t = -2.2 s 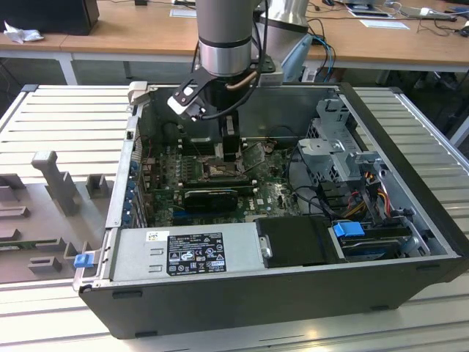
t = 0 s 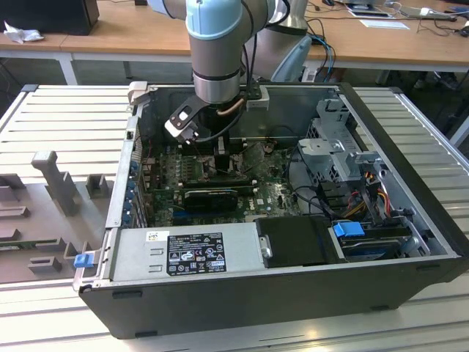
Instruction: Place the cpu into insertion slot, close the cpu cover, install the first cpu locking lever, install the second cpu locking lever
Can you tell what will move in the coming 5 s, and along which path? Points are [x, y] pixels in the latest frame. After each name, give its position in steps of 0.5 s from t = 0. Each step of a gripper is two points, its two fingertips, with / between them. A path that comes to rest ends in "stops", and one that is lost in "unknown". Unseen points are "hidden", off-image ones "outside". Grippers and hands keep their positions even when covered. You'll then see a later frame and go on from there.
gripper: [222, 175]/[221, 160] [222, 175]/[221, 160] [222, 176]/[221, 158] [222, 176]/[221, 159] [222, 175]/[221, 160] [222, 175]/[221, 160] [222, 176]/[220, 159] [222, 173]/[221, 159] [221, 167]/[221, 165] [221, 165]/[221, 164] [221, 163]/[221, 163]

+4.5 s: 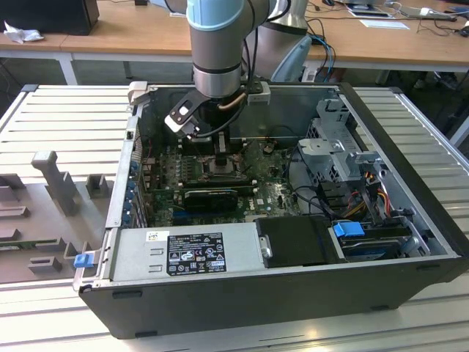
gripper: [221, 165]/[221, 164] [221, 163]/[221, 163] [225, 162]/[225, 162] [225, 161]/[225, 161] [225, 161]/[225, 161] [225, 161]/[225, 160] [225, 160]/[225, 160] [225, 158]/[225, 158] [225, 155]/[225, 155] [225, 152]/[225, 152] [225, 151]/[225, 151]

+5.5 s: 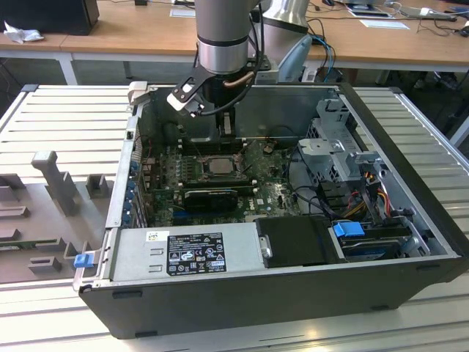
gripper: [225, 150]/[225, 150] [225, 150]/[225, 149] [226, 149]/[226, 149] [226, 148]/[226, 148] [226, 146]/[226, 146] [227, 144]/[227, 144] [230, 144]/[230, 144] [249, 144]/[249, 143] [262, 144]/[262, 143] [268, 146]/[268, 146] [267, 151]/[267, 151]

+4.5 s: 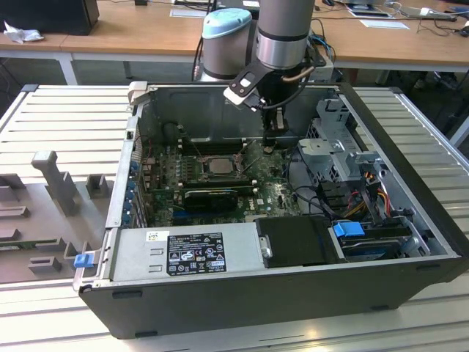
gripper: [268, 146]/[268, 146] [267, 151]/[267, 151] [265, 151]/[265, 151] [262, 151]/[262, 151] [261, 151]/[261, 151] [260, 151]/[260, 151] [258, 151]/[258, 151] stops

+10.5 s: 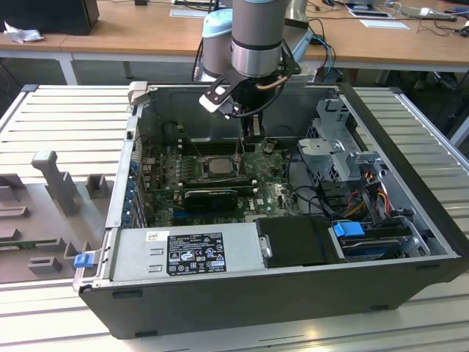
metal CPU socket cover: [239, 153] [239, 153] [238, 153] [236, 155] [232, 158] [229, 160] [225, 163] stops
gripper: [248, 151]/[248, 151] [248, 151]/[248, 151] [248, 151]/[248, 151] [247, 151]/[247, 151] [247, 151]/[247, 151] [246, 151]/[245, 151] [245, 151]/[245, 151] [243, 151]/[243, 151] [240, 152]/[240, 152] [226, 157]/[226, 156] [219, 157]/[219, 157]

